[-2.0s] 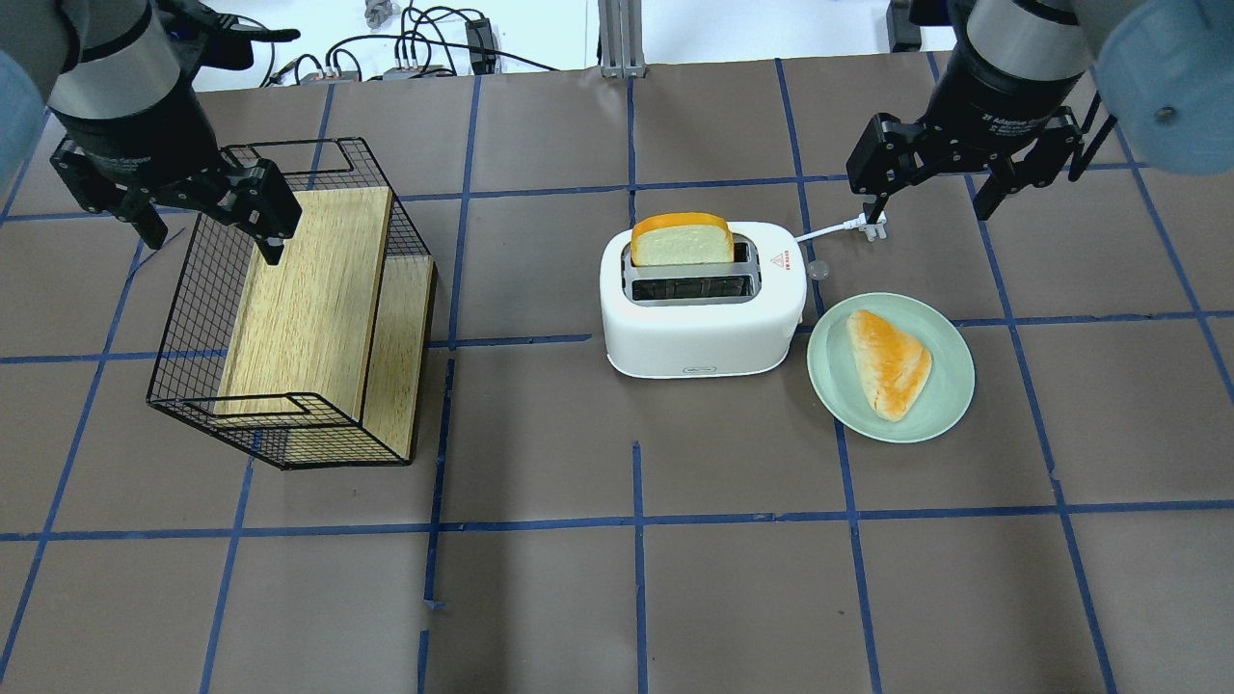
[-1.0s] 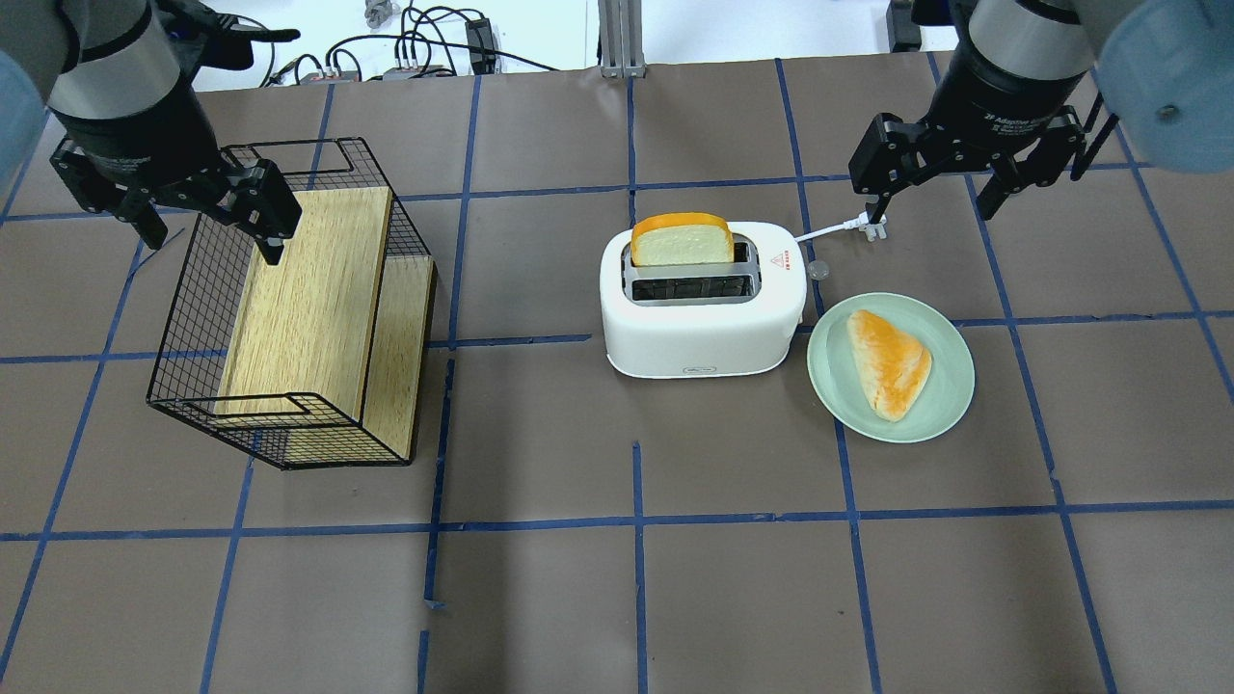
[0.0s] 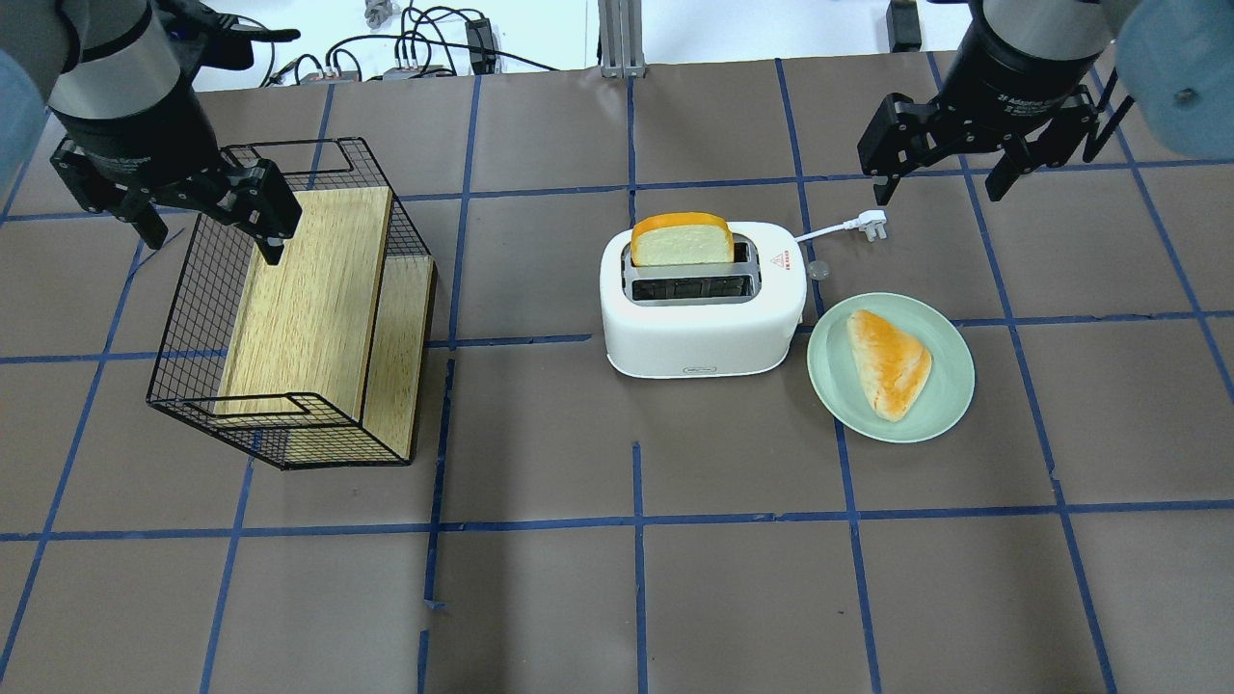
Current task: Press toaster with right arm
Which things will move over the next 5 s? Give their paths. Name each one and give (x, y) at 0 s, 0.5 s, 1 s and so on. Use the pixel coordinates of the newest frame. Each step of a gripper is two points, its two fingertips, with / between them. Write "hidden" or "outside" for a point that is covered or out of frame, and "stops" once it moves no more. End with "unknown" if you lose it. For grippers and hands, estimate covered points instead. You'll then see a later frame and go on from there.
right gripper: (881, 200)/(993, 199) (870, 214)/(969, 201) (875, 227)/(935, 209) (888, 237)/(904, 224) (885, 239)/(902, 232) (859, 260)/(878, 258) (845, 269)/(864, 267) (835, 272)/(854, 272) (830, 279)/(849, 279) stops

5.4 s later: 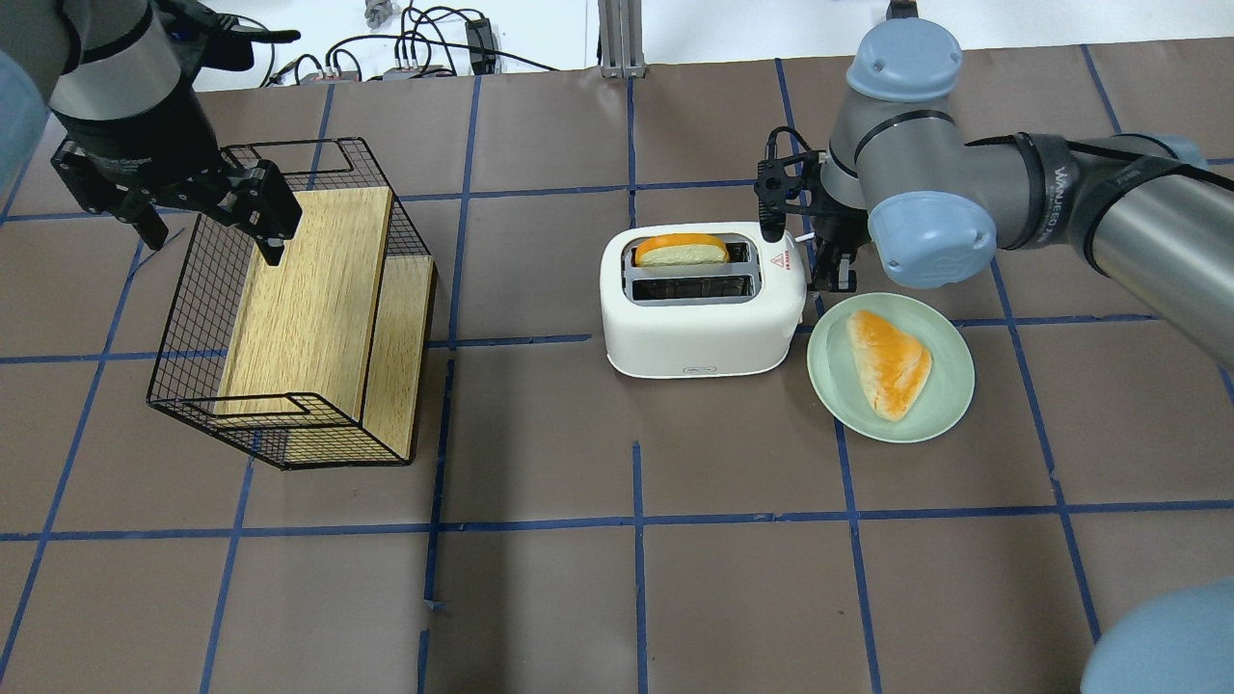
right gripper: (823, 291)/(843, 291) (837, 272)/(856, 272) (844, 223)/(862, 213) (850, 192)/(883, 176) (857, 183)/(923, 170) (864, 173)/(962, 164) (875, 166)/(992, 159) (888, 162)/(1005, 156) stops

